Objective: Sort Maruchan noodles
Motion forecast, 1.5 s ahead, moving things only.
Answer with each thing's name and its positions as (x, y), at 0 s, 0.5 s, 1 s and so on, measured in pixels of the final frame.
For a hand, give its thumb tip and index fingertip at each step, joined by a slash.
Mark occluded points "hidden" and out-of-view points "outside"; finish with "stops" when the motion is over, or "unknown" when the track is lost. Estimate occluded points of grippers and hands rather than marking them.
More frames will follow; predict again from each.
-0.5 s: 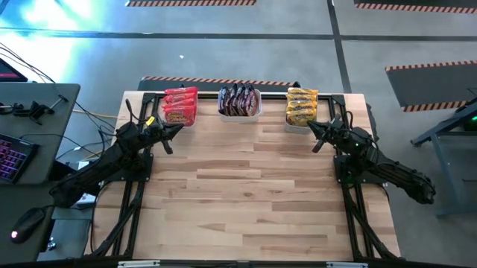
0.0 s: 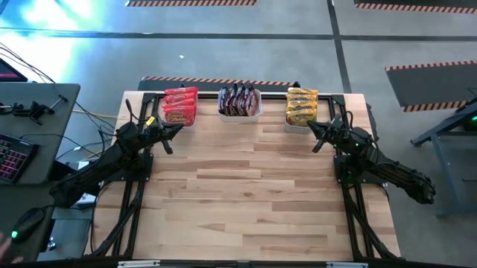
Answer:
human hand: (22, 258)/(10, 239) (34, 237)/(24, 215) (32, 234)/(33, 217) (32, 234)/(32, 217)

